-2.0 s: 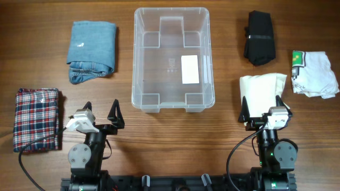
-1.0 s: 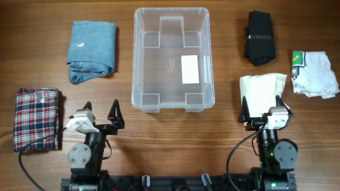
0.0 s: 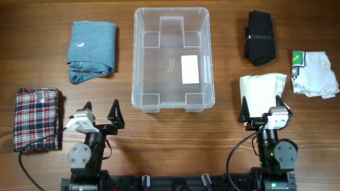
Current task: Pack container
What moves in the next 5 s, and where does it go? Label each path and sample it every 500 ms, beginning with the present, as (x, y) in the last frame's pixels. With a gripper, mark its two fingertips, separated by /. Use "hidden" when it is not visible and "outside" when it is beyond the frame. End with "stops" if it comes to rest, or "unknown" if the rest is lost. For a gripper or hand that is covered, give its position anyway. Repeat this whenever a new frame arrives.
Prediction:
black rolled garment: (260, 38) (260, 38) (260, 38) (260, 38) (260, 38) (260, 38) (260, 38) (258, 38) (246, 37) (222, 34) (198, 31)
robot's right gripper: (246, 97)/(276, 96) (247, 94)/(267, 93) (256, 74)/(286, 72) (260, 22)/(291, 22) (284, 33)/(307, 39) (264, 29)/(285, 31) (258, 37)/(278, 38) (251, 39)/(268, 41) (253, 40)/(260, 42) (268, 16)/(270, 17) (205, 21)/(208, 21)

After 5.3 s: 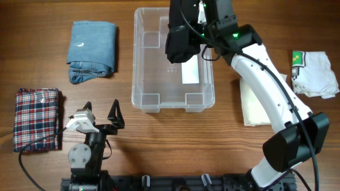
black rolled garment: (183, 29) (185, 37) (186, 50) stops
cream folded cloth: (263, 100) (263, 100) (263, 100) (263, 100) (263, 100) (263, 100) (263, 100) (263, 98) (261, 87) (259, 79) (259, 79)
robot's right gripper: (189, 27)/(193, 27) (187, 41)/(192, 41) (184, 36)/(199, 35) (185, 35)/(202, 32) (269, 27)/(296, 40) (269, 56)/(292, 73) (257, 79)/(279, 96) (257, 96)/(260, 99) (255, 68)/(258, 71) (260, 48)/(271, 56) (236, 81)/(263, 85)

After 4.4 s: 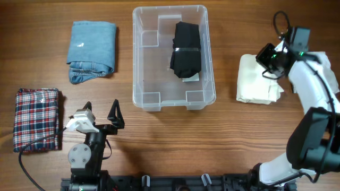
cream folded cloth: (259, 79) (259, 79) (259, 79) (260, 79) (262, 76) (244, 60) (195, 28) (175, 30) (164, 39) (162, 43) (160, 47)
robot's right gripper: (258, 56)/(263, 60) (234, 74)/(261, 79) (238, 84)/(264, 87) (239, 83)/(264, 85) (245, 81)/(259, 82) (253, 60)/(263, 62) (188, 31)/(200, 30) (161, 39)/(171, 39) (152, 42)/(169, 42) (144, 31)/(167, 31) (158, 37)/(161, 37)

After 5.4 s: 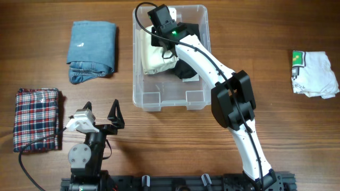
white shirt with green print: (314, 74) (314, 74) (314, 74) (314, 74) (314, 74) (314, 74) (314, 74) (314, 74) (315, 72) (312, 54) (267, 26)
robot's right gripper: (161, 36)/(164, 36) (202, 7)/(221, 9) (307, 35)/(325, 50) (303, 59)/(326, 66) (290, 60)/(315, 63) (289, 67)/(313, 70) (292, 68)/(316, 73) (290, 71)/(310, 74) (298, 71)/(305, 73) (310, 48)/(311, 48) (251, 14)/(253, 15)

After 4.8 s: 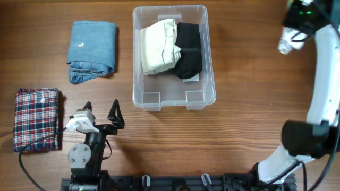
white shirt with green print: (301, 27) (200, 24) (198, 28) (190, 34) (176, 37) stops
robot's right gripper: (290, 18)/(292, 18) (192, 16)/(193, 16) (192, 25)/(194, 25) (180, 32)/(186, 33) (158, 28)/(168, 29) (159, 34)/(163, 35) (161, 23)/(166, 24) (169, 48)/(174, 49) (161, 24)/(167, 24) (162, 28)/(166, 29) (181, 12)/(187, 13)

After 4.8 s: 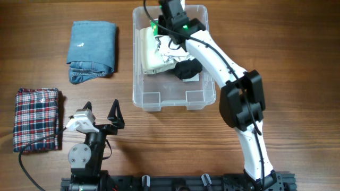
robot's left gripper: (91, 102)/(116, 100) (91, 102)/(116, 100) (91, 102)/(116, 100) (91, 102)/(116, 100) (91, 102)/(116, 100) (93, 102)/(118, 101) (88, 98)/(115, 95) (74, 94)/(92, 75) (62, 118)/(82, 99) (34, 96)/(59, 81) (31, 107)/(61, 108)
robot's right gripper: (166, 20)/(172, 21) (182, 15)/(187, 16) (179, 23)/(184, 24) outside/(252, 3) (276, 15)/(295, 35) (268, 24)/(287, 43) (269, 20)/(287, 39) stops

